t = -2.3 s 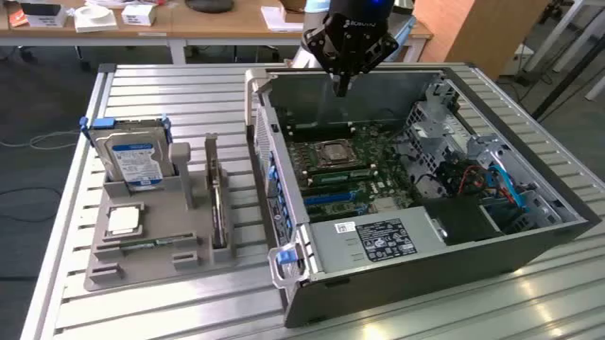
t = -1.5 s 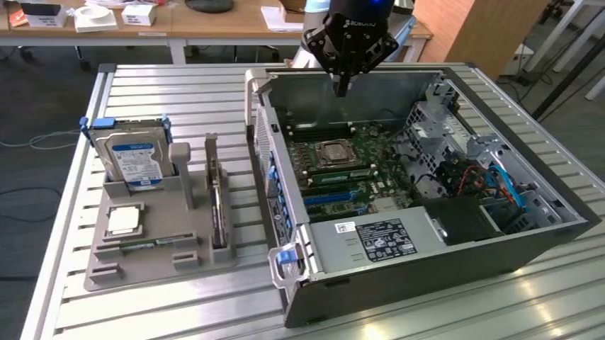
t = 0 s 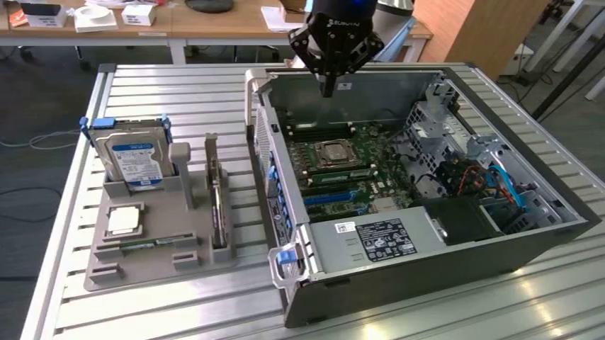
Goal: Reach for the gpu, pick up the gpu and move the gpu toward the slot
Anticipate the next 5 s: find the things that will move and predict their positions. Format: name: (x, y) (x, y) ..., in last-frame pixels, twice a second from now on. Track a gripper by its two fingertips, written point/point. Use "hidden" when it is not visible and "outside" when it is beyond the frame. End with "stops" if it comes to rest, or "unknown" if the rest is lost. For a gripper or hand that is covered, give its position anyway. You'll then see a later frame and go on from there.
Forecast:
black two-finger gripper: (324, 96)/(330, 96) (315, 97)/(321, 97) (307, 98)/(312, 98) (297, 98)/(302, 98) (286, 99)/(291, 99) (275, 100)/(280, 100) (263, 100)/(268, 100) (251, 101)/(256, 101) (239, 102)/(244, 102) (228, 103)/(234, 103) (220, 104)/(226, 104)

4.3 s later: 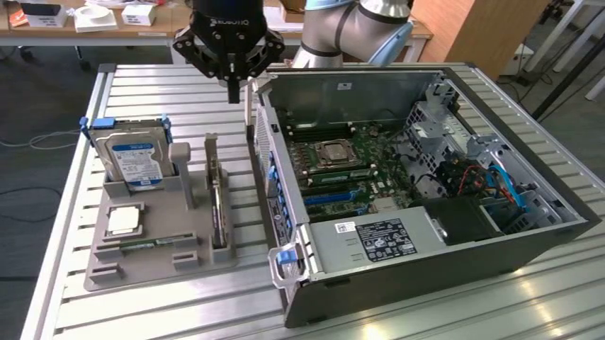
black two-finger gripper: (232, 103)/(237, 103) (223, 103)/(229, 103) (215, 104)/(221, 104) (214, 106)/(219, 106) (214, 108)/(219, 108) (214, 110)/(219, 110) (214, 112)/(219, 112) (213, 115)/(219, 115) stops

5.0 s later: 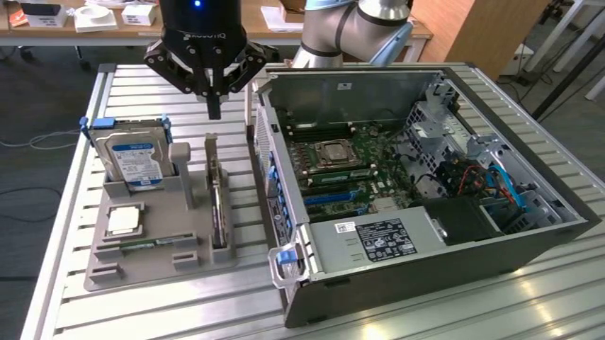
black two-finger gripper: (212, 118)/(217, 118) (209, 119)/(220, 118) (206, 119)/(223, 119) (204, 120)/(226, 119) (204, 125)/(227, 124) (204, 128)/(228, 127) (204, 130)/(228, 129) (205, 135)/(228, 134) (205, 140)/(228, 139) (206, 144)/(228, 143) (206, 148)/(228, 147)

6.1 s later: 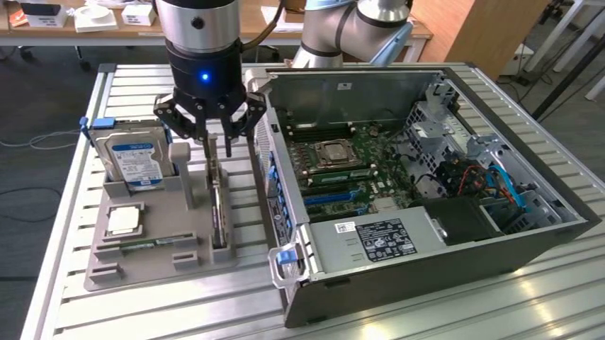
black two-finger gripper: (207, 158)/(229, 157) (205, 157)/(231, 157) (201, 157)/(235, 156) (201, 159)/(236, 157) (200, 162)/(236, 161) (199, 169)/(236, 167) (199, 172)/(236, 170) (199, 175)/(236, 173) (200, 179)/(236, 177) (200, 183)/(236, 181) (201, 185)/(236, 183)

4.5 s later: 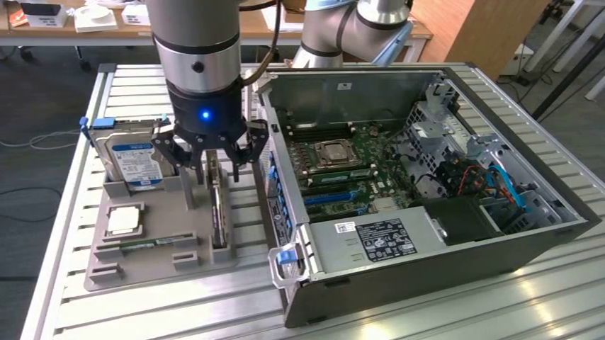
black two-finger gripper: (200, 183)/(236, 181) (201, 185)/(236, 183) (201, 188)/(236, 185) (200, 191)/(236, 188) (200, 193)/(236, 191) (201, 195)/(236, 194) (201, 198)/(236, 196) (202, 202)/(236, 200) (202, 205)/(236, 203) stops

